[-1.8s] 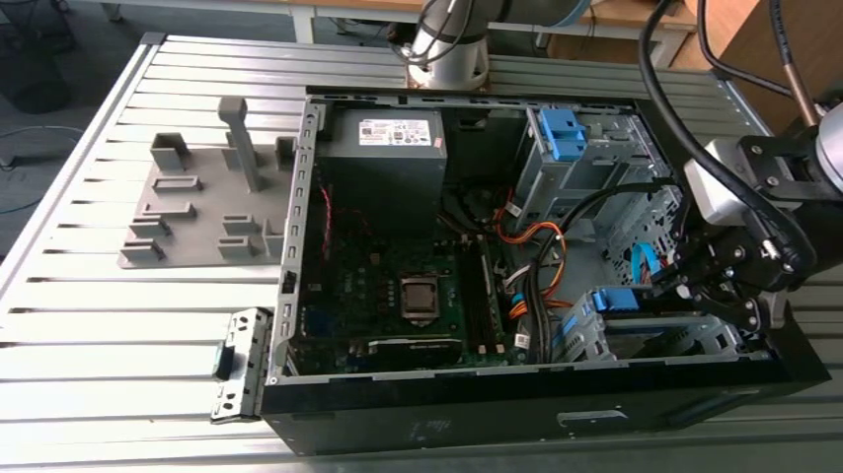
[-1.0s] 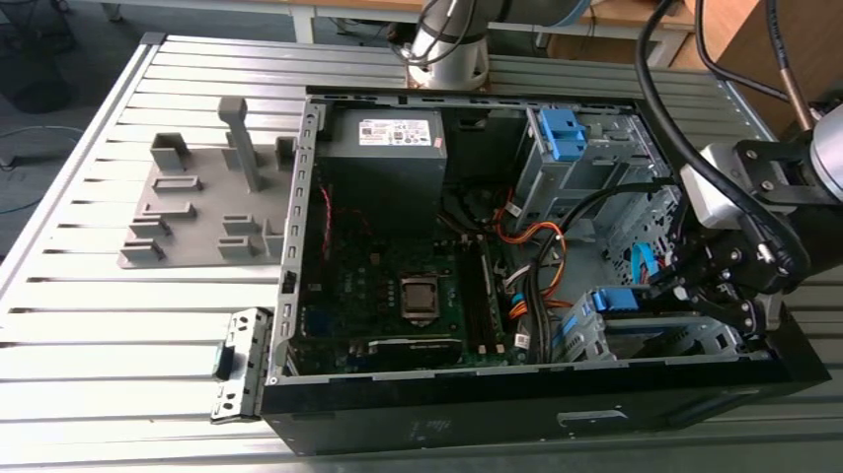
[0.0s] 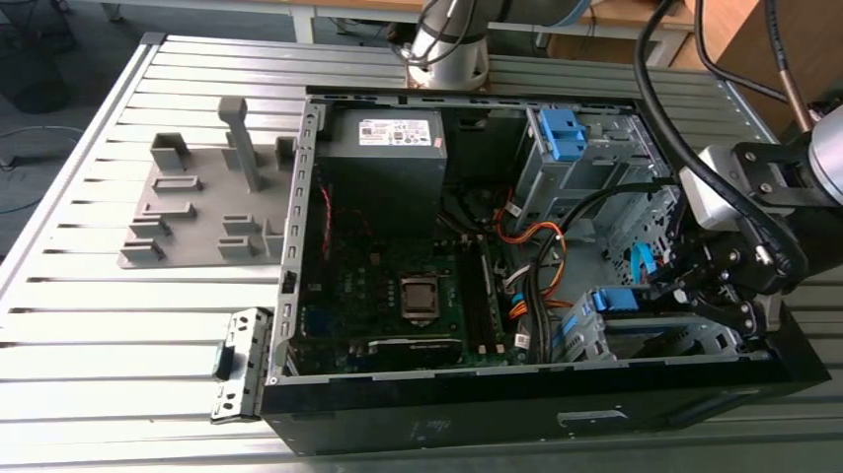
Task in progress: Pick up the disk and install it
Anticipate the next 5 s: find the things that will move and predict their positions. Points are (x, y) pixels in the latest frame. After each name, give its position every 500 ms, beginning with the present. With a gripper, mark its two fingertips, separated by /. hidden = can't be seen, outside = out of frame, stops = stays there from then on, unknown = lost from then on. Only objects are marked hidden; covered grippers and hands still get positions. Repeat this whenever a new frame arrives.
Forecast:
gripper: (658, 281)/(663, 295) (665, 274)/(669, 289) (668, 270)/(673, 285) (667, 278)/(667, 278) (663, 281)/(663, 281) (661, 283)/(662, 284) (663, 284)/(663, 285) (670, 281)/(670, 282) (681, 278)/(681, 279) (691, 274)/(692, 274) (701, 266)/(701, 267)

